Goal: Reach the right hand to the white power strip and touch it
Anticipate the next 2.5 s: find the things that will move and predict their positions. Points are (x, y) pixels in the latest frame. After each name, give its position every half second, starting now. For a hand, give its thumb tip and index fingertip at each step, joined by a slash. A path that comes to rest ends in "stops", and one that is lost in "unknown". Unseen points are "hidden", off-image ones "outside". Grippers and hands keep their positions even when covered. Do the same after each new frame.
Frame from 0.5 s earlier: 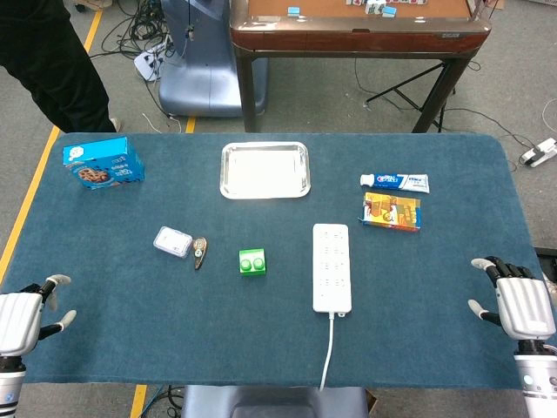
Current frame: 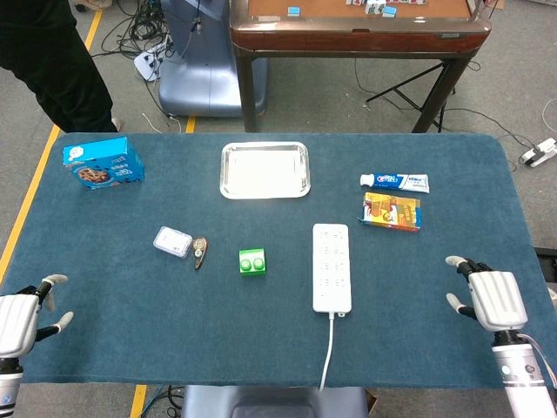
left robot hand: (71, 314)/(66, 279) (67, 314)/(61, 279) (65, 313)/(59, 278) (64, 313)/(57, 279) stops
right robot hand: (448, 295)/(446, 260) (399, 299)/(383, 266) (359, 304)/(347, 283) (346, 310)/(334, 294) (342, 309)/(330, 295) (342, 308)/(331, 294)

